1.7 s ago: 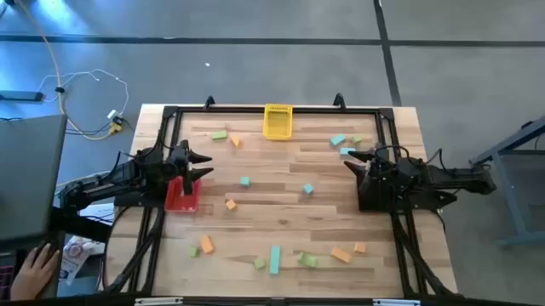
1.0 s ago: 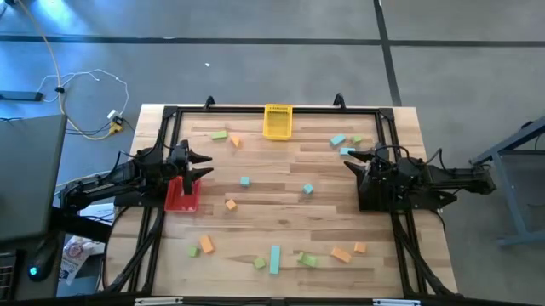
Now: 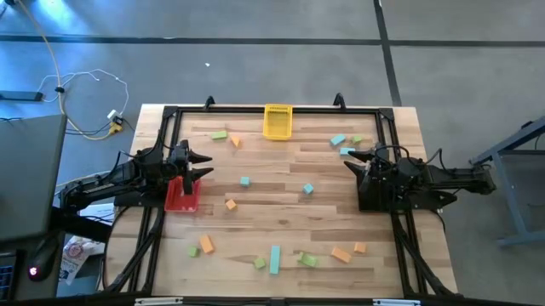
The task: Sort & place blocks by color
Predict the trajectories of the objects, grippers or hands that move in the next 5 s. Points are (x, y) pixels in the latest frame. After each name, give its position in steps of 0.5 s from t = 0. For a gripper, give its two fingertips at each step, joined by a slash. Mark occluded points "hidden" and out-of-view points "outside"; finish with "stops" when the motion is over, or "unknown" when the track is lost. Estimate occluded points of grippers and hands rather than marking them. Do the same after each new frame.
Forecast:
robot's right gripper: (343, 162)/(347, 153) (343, 162)/(347, 153) (343, 162)/(347, 153) (343, 162)/(347, 153) (343, 162)/(347, 153) (343, 162)/(347, 153) (343, 162)/(347, 153) (344, 160)/(347, 153) (347, 159)/(348, 151) (347, 161)/(346, 153) (327, 185)/(329, 178)

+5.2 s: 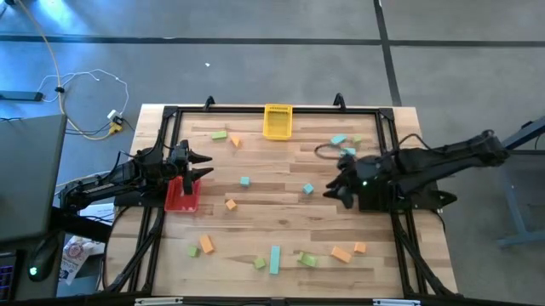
robot's right gripper: (323, 196)/(326, 189) (325, 224)/(330, 214) (332, 243)/(338, 235) (337, 254)/(343, 245) (334, 254)/(341, 245) (334, 258)/(340, 249) (336, 254)/(340, 247) (332, 244)/(335, 240) (333, 194)/(338, 191) (361, 180)/(367, 178) (372, 188)/(378, 187)

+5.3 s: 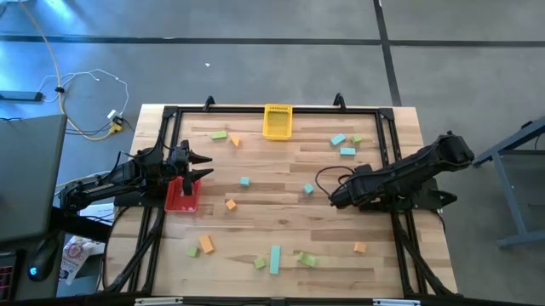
robot's left gripper: (213, 161)/(214, 170) (213, 161)/(214, 170) (213, 159)/(213, 168) (217, 157)/(217, 166) (229, 158)/(230, 168) (241, 167)/(240, 176) (245, 174)/(244, 184) stops
robot's right gripper: (371, 191)/(377, 190) (369, 190)/(376, 189) (367, 188)/(377, 186) (356, 180)/(366, 178) (348, 173)/(358, 171) (347, 172)/(357, 170) stops

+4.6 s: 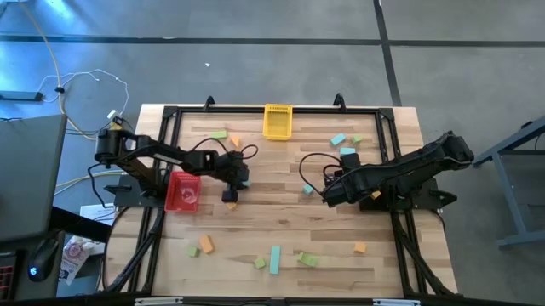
small teal cube: (245, 182) (237, 176) (227, 174) (218, 177) hidden hidden (187, 196) stops
robot's left gripper: (248, 181)/(247, 186) (245, 174)/(244, 180) (229, 170)/(230, 176) (213, 181)/(215, 186) (194, 184)/(197, 189) (191, 183)/(195, 188) (191, 180)/(195, 184) (190, 176)/(196, 181) (190, 179)/(197, 185) (196, 168)/(201, 174) (199, 161)/(204, 167)
robot's right gripper: (343, 172)/(353, 170) (343, 172)/(353, 170) (346, 162)/(356, 160) (352, 152)/(361, 148) (353, 143)/(362, 139) (357, 141)/(366, 138) (357, 134)/(367, 132) (358, 134)/(367, 132) (358, 133)/(368, 130) (354, 132)/(363, 130) (354, 136)/(362, 134)

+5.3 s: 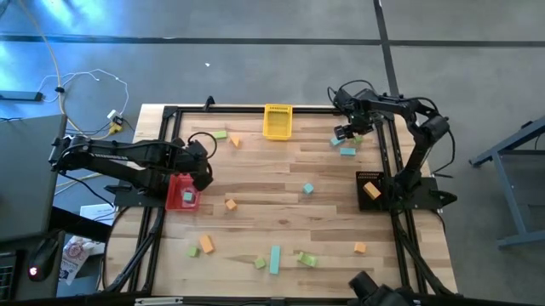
small green cube: (357, 139) (358, 139) (359, 139) hidden hidden (282, 122) (280, 122) (276, 125) (274, 128) stops
robot's left gripper: (200, 161)/(205, 167) (201, 160)/(206, 167) (201, 158)/(206, 164) (201, 157)/(206, 163) (201, 157)/(206, 163) (201, 157)/(206, 163) (201, 157)/(206, 163) (200, 156)/(207, 164) (203, 161)/(211, 170) (213, 174)/(219, 184) (225, 189)/(229, 199)
robot's right gripper: (354, 139)/(362, 136) (355, 141)/(361, 140) (355, 139)/(360, 137) (330, 135)/(335, 133) (294, 126)/(298, 124) (278, 123)/(282, 121) (277, 124)/(281, 122) (275, 126)/(282, 122) (271, 125)/(279, 120) (267, 130)/(275, 124) (267, 132)/(275, 125)

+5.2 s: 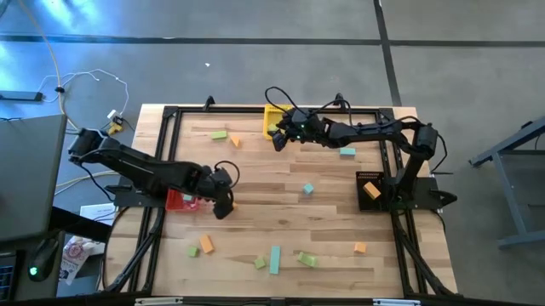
small orange cube: (231, 204) hidden hidden hidden hidden hidden (250, 165) (256, 157) stops
robot's left gripper: (224, 191)/(230, 200) (227, 196)/(233, 205) (228, 198)/(234, 207) (231, 200)/(233, 206) (233, 192)/(235, 197) (240, 173)/(242, 178) (251, 160)/(251, 164) (256, 153)/(256, 157) stops
robot's right gripper: (268, 133)/(275, 126) (268, 133)/(276, 126) (268, 133)/(276, 127) (266, 149)/(272, 142) (268, 171)/(272, 160) (269, 178)/(271, 165) (260, 174)/(263, 159) (255, 168)/(259, 153) (254, 159)/(259, 146) (255, 157)/(257, 150) (255, 157)/(257, 151)

